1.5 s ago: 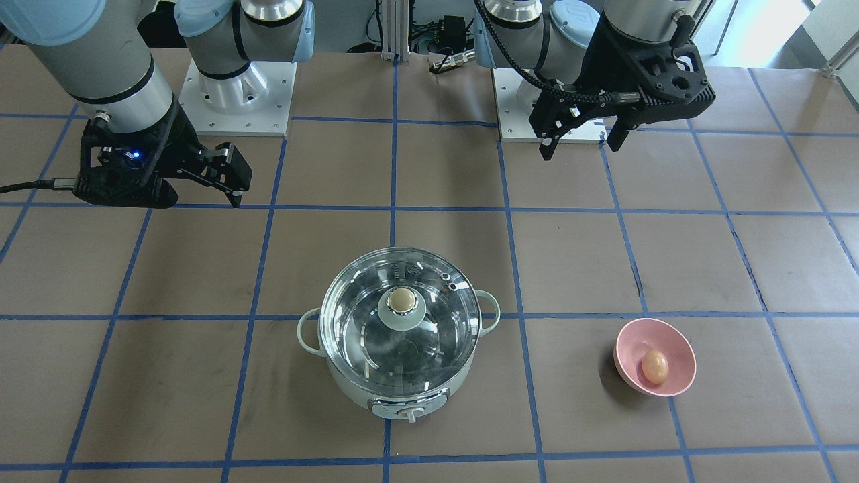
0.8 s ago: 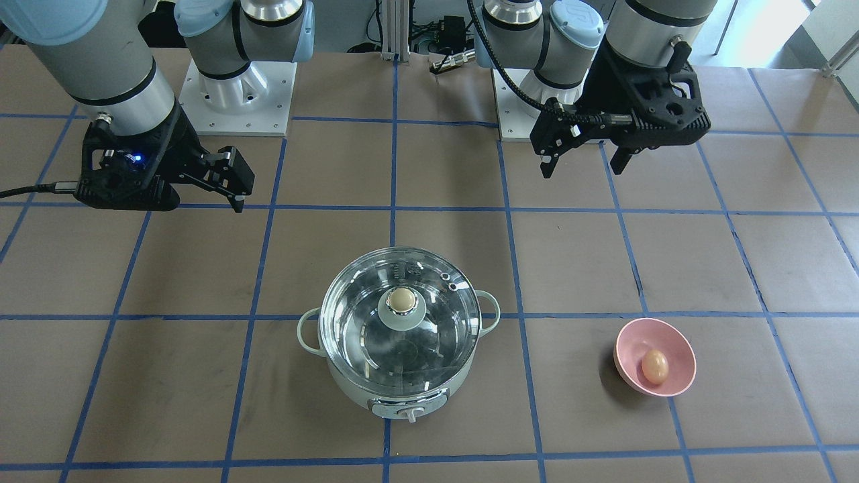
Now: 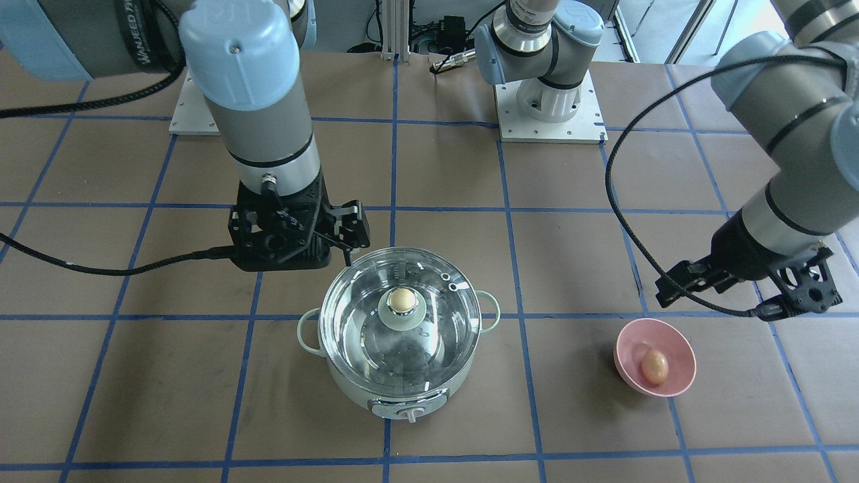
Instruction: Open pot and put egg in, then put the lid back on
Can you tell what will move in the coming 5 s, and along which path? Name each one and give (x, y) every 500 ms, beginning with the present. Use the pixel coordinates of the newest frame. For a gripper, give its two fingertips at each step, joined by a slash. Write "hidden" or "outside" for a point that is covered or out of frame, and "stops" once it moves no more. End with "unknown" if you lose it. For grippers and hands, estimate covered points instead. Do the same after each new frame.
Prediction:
glass pot lid with knob: (400, 319) (400, 319) (400, 319) (400, 319) (400, 319) (400, 318) (361, 307) (303, 295) (239, 286) (176, 277) (140, 272)
robot's left gripper: (710, 286)/(659, 299) (701, 332)/(654, 343) (687, 353)/(640, 358) (685, 358)/(639, 362) (684, 359)/(638, 363) (680, 361)/(634, 365) (671, 365)/(626, 368) (685, 362)/(638, 365) (676, 357)/(630, 360) stops
robot's right gripper: (344, 263)/(276, 266) (408, 285)/(344, 291) (430, 304)/(368, 309) (436, 308)/(376, 312) (432, 305)/(379, 309) (417, 301)/(385, 305) (400, 286)/(367, 290) (293, 261)/(255, 266) (191, 250)/(149, 255) (161, 248)/(118, 252) (155, 244)/(113, 249)

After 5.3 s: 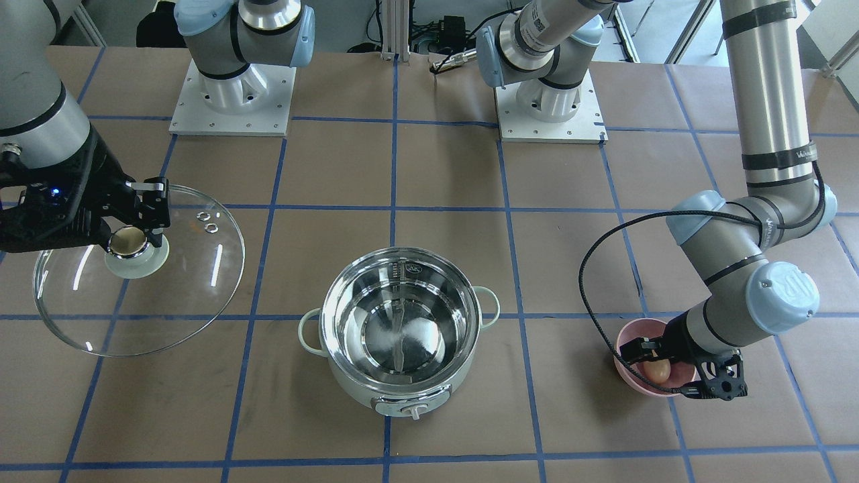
glass pot lid with knob: (140, 271) (140, 271) (141, 271) (141, 271) (142, 270) (143, 270) (144, 269) (146, 269) (149, 268) (154, 268) (186, 273)
brown egg: (655, 366) (652, 369) (652, 370) (651, 366) (650, 361) (567, 339) (497, 327) (445, 326) (403, 325) stops
robot's left gripper: (668, 359)/(624, 362) (660, 361)/(627, 363) (654, 361)/(632, 363) (659, 360)/(637, 363) (653, 355)/(628, 359) (564, 326)/(538, 331) (490, 307)/(463, 311) (420, 310)/(393, 312) (414, 316)/(388, 318) (421, 310)/(376, 314) (453, 257)/(394, 262)
robot's right gripper: (156, 244)/(113, 248) (156, 244)/(114, 248) (157, 244)/(115, 249) (157, 244)/(115, 248) (158, 243)/(117, 248) (158, 243)/(116, 248) (158, 243)/(116, 247) (159, 243)/(118, 247) (163, 243)/(122, 247) (164, 243)/(123, 247) (192, 245)/(151, 248)

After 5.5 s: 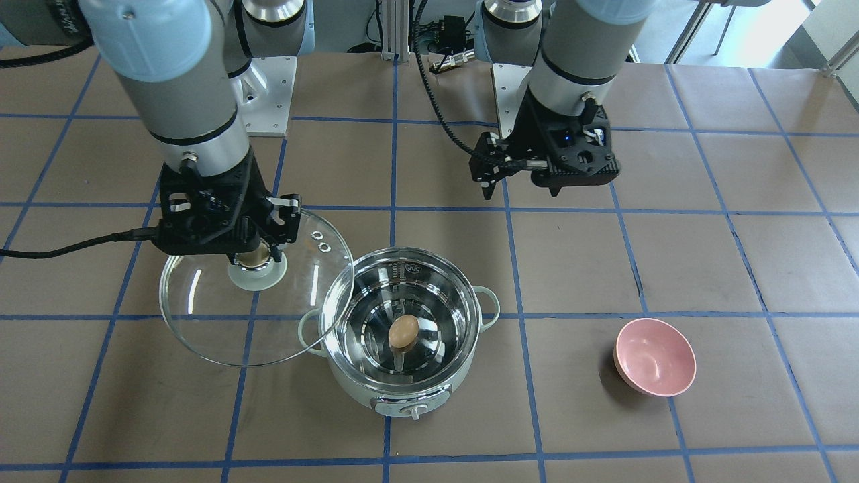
glass pot lid with knob: (256, 286) (324, 309) (378, 325) (385, 320) (393, 315) (399, 312) (401, 317) stops
robot's left gripper: (548, 192)/(488, 195) (579, 178)/(518, 178) stops
robot's right gripper: (277, 260)/(239, 261) (356, 286)/(320, 286) (399, 310)/(365, 308) (412, 305)/(380, 302) (413, 295)/(381, 292) (416, 296)/(384, 293) (417, 302)/(386, 299) (417, 305)/(385, 302) (416, 305)/(381, 302) (426, 285)/(365, 281) (330, 256)/(260, 258)

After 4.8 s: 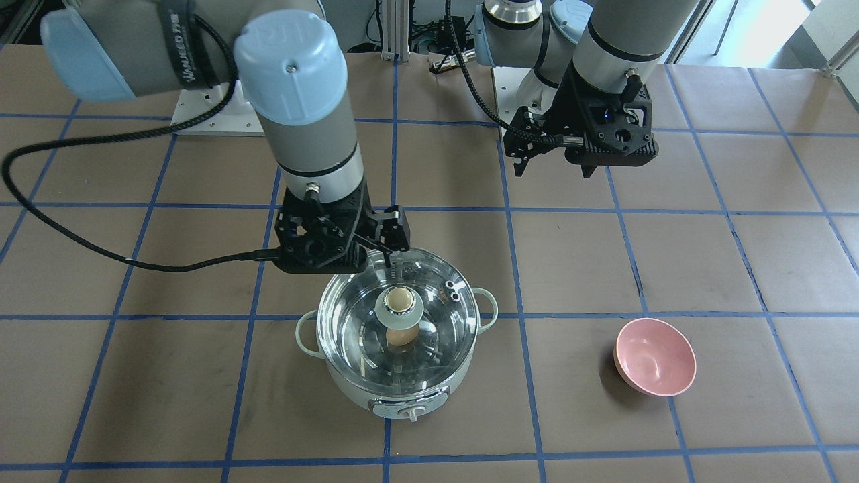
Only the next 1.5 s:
robot's right gripper: (385, 266)/(320, 266) (236, 239)/(159, 243) (174, 212)/(96, 208) (194, 202)/(121, 195)

